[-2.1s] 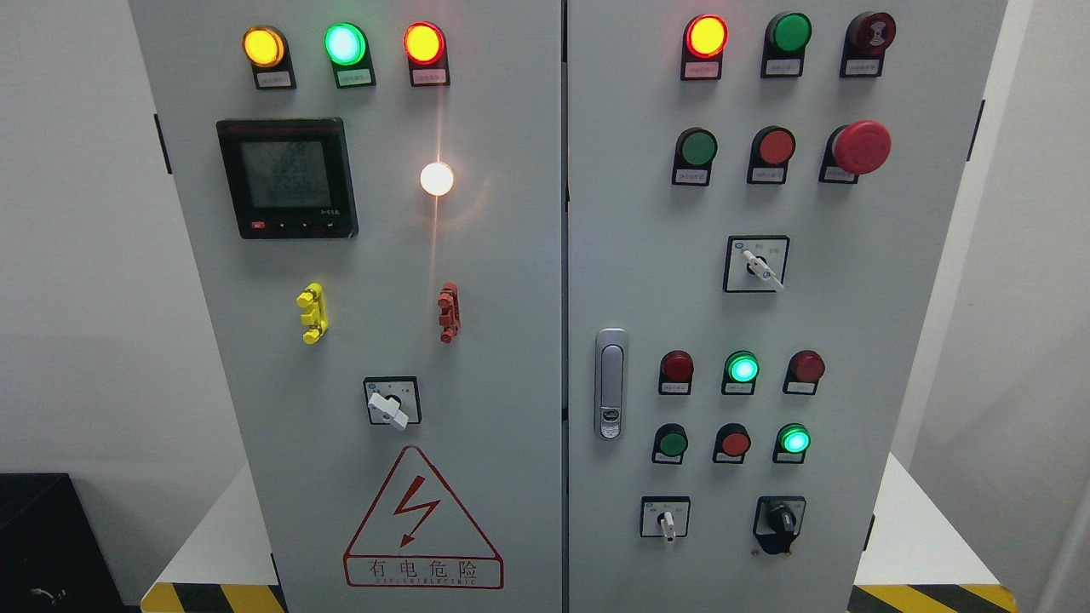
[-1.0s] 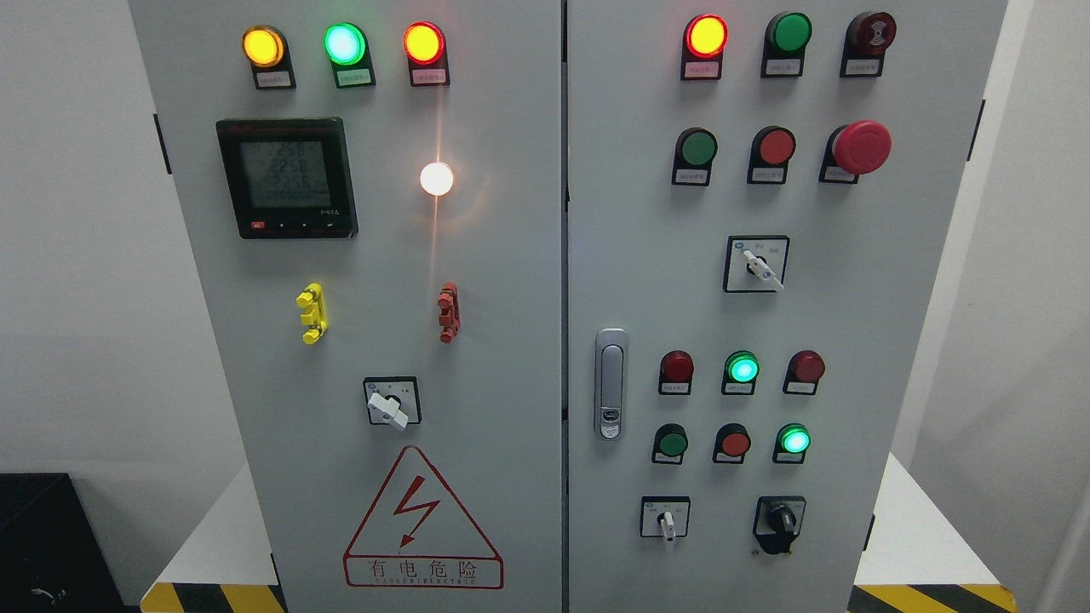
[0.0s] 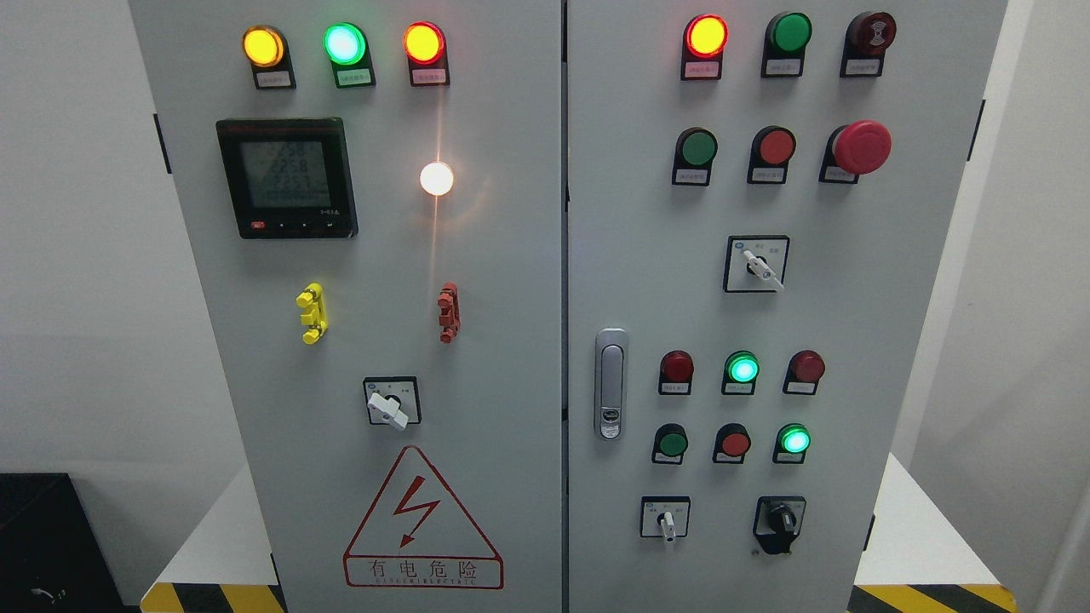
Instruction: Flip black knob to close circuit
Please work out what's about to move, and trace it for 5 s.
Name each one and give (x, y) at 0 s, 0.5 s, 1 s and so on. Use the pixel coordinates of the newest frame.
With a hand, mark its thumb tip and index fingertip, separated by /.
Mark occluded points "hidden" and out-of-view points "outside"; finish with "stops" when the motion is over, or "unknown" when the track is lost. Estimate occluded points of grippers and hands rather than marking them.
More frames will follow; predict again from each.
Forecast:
grey robot hand: outside outside outside outside outside outside outside (759, 581)/(828, 579) (759, 551)/(830, 554) (764, 546)/(832, 546) (767, 545)/(837, 545)

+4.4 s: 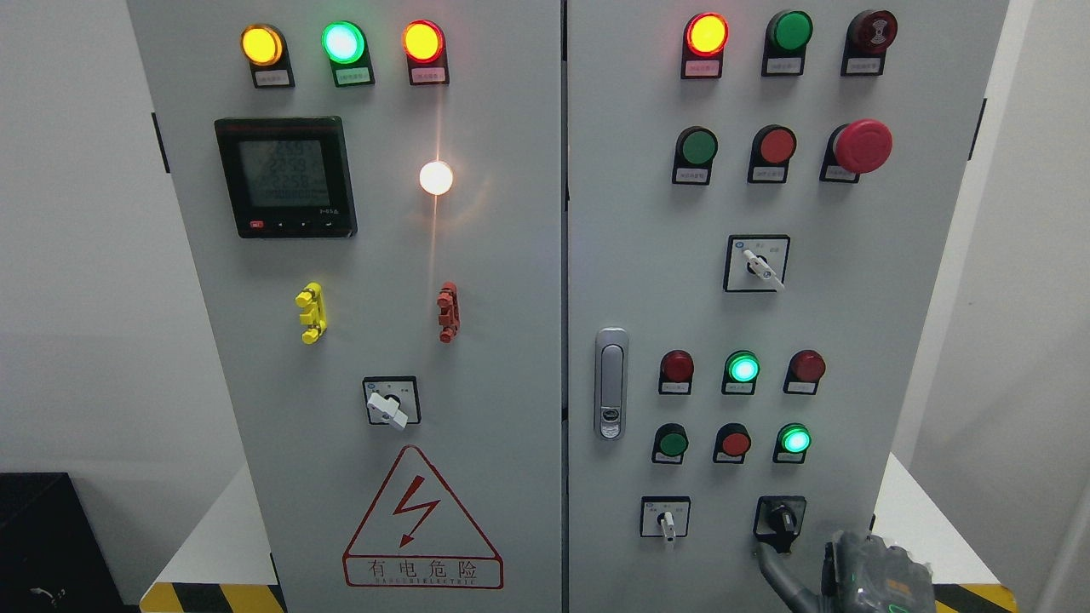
grey robot hand: (763, 547)/(831, 547) (766, 545)/(836, 545) (770, 543)/(841, 543) (782, 547)/(851, 543) (790, 547)/(858, 540) (792, 547)/(860, 538) (793, 546)/(861, 538) (789, 545)/(858, 538) (779, 543)/(848, 538) (768, 542)/(840, 541) (766, 546)/(835, 546)

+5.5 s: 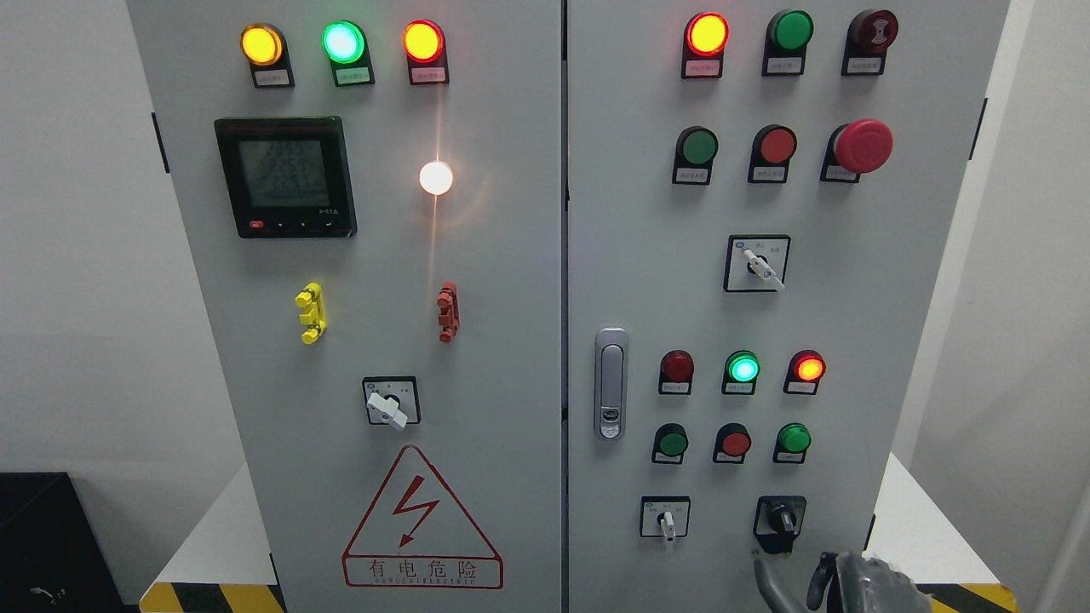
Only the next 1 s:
grey robot hand: (758, 553)/(824, 560) (777, 604)/(812, 609) outside

